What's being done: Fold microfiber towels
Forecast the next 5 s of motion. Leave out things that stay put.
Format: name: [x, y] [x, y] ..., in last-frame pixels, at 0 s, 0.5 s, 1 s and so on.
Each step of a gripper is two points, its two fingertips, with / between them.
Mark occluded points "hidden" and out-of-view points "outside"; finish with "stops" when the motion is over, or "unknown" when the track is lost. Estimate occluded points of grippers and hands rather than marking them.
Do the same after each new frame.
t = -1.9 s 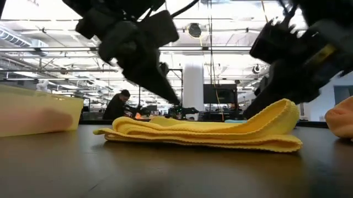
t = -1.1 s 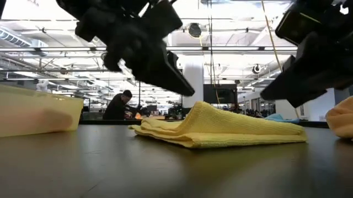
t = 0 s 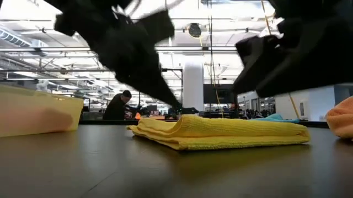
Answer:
yellow microfiber towel: [218, 133] [212, 135] [228, 122] [232, 107] [222, 92] [205, 99] [223, 101] [221, 105] [209, 113] [208, 120] [210, 121]
left gripper: [178, 109]/[181, 107] [156, 126]/[161, 124] [165, 115]/[170, 112] [180, 100]/[185, 95] [154, 124]/[160, 122] [141, 124]/[148, 122] [151, 126]/[159, 123] [155, 116]/[163, 113] [140, 125]/[150, 122] [138, 119]/[146, 115] [149, 81]/[154, 78]
right gripper: [233, 92]/[259, 95] [219, 131]/[233, 150] [244, 108]/[250, 117] [253, 79]/[261, 90] [222, 48]/[229, 59] [194, 61]/[200, 69] [196, 70]/[202, 77] [192, 77]/[197, 84] [179, 95]/[183, 101] [176, 109]/[182, 113] [178, 93]/[184, 97]

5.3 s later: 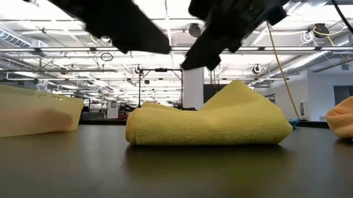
yellow microfiber towel: [210, 122] [208, 125] [185, 126] [161, 126] [139, 126] [116, 125] [112, 125] [108, 125] [90, 118] [70, 69] [33, 53]
left gripper: [167, 54]/[170, 50] [173, 113]/[178, 111] [141, 120]/[148, 117] [117, 121]/[126, 118] [129, 104]/[136, 101] [141, 87]/[146, 84] [133, 117]/[140, 114] [112, 124]/[121, 121] [104, 111]/[113, 108] [82, 51]/[94, 48] [29, 31]/[42, 26]
right gripper: [181, 65]/[185, 70] [219, 100]/[225, 106] [220, 103]/[227, 109] [223, 104]/[230, 111] [228, 98]/[235, 105] [233, 92]/[240, 100] [235, 91]/[241, 99] [237, 95]/[242, 102] [238, 95]/[242, 102] [238, 98]/[243, 105] [239, 100]/[244, 107]

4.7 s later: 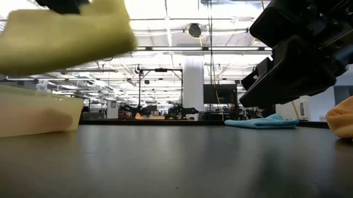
yellow microfiber towel: [61, 37] [14, 63] [11, 95] [17, 111] [18, 111] [18, 112] [20, 115] stops
left gripper: [70, 15]/[83, 11] [3, 42]/[15, 36] [0, 80]/[7, 76] [7, 105]/[20, 101] [8, 98]/[29, 95] [27, 89]/[33, 87] [30, 110]/[38, 107] [3, 95]/[10, 92] [6, 104]/[14, 102] [17, 111]/[26, 109] [28, 104]/[38, 101]

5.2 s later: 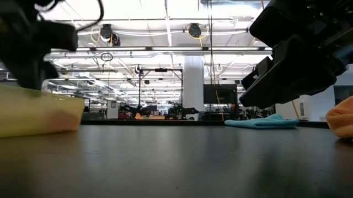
orange microfiber towel: [345, 118] [345, 118] [345, 118] [345, 122] [308, 113] [215, 78] [239, 101] [262, 124] [261, 124] [251, 118] [227, 101]
left gripper: [32, 97]/[41, 95] [106, 30]/[111, 26] outside [159, 57]/[163, 50] [158, 62]/[162, 54] [157, 61]/[161, 53] [156, 63]/[159, 55] [154, 65]/[158, 57] [152, 69]/[156, 63] [162, 59]/[167, 53] [190, 25]/[195, 20]
right gripper: [239, 99]/[244, 107] [232, 94]/[237, 100] [252, 54]/[263, 67] [308, 78]/[325, 95] [314, 92]/[326, 97] [252, 37]/[258, 41] [234, 61]/[239, 65] [215, 85]/[220, 89] [204, 105]/[209, 109] [200, 95]/[206, 100] [206, 42]/[212, 48]

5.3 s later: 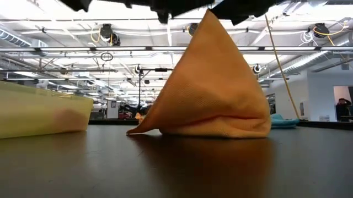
orange microfiber towel: [212, 91] [212, 94] [212, 96] [207, 95] [178, 89] [142, 86] [130, 90] [133, 92] [136, 94] [134, 97] [129, 100]
left gripper: [207, 4]/[212, 0] [205, 22]/[214, 13] [205, 34]/[216, 23] [194, 22]/[200, 17] [108, 7]/[115, 3] [27, 0]/[36, 0] [12, 0]/[23, 0] outside outside outside outside
right gripper: [209, 10]/[216, 17] [211, 16]/[216, 23] [213, 19]/[216, 26] [223, 18]/[223, 26] [246, 66]/[253, 69] [231, 83]/[241, 90] [206, 77]/[219, 85] [223, 62]/[233, 69] [240, 48]/[247, 53] [241, 58]/[247, 62] [231, 83]/[237, 88]

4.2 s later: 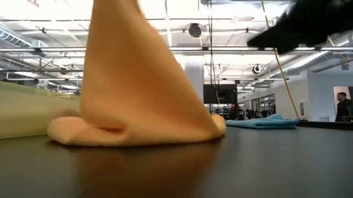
orange microfiber towel: [137, 95] [132, 98] [127, 101] [122, 105] [156, 79] [209, 43] [196, 56] [200, 77] [214, 86] [231, 118] [230, 128]
left gripper: outside outside outside [73, 14]/[83, 9] outside outside outside [130, 30]/[133, 26] [131, 42]/[135, 39] [105, 92]/[114, 87] [114, 112]/[123, 108]
right gripper: [247, 42]/[252, 46] [237, 68]/[243, 72] [227, 93]/[234, 98] [217, 119]/[224, 124] [227, 27]/[234, 33] outside [295, 0]/[298, 5] [267, 17]/[271, 21] [280, 19]/[285, 24] [335, 60]/[340, 68] [308, 92]/[314, 98]

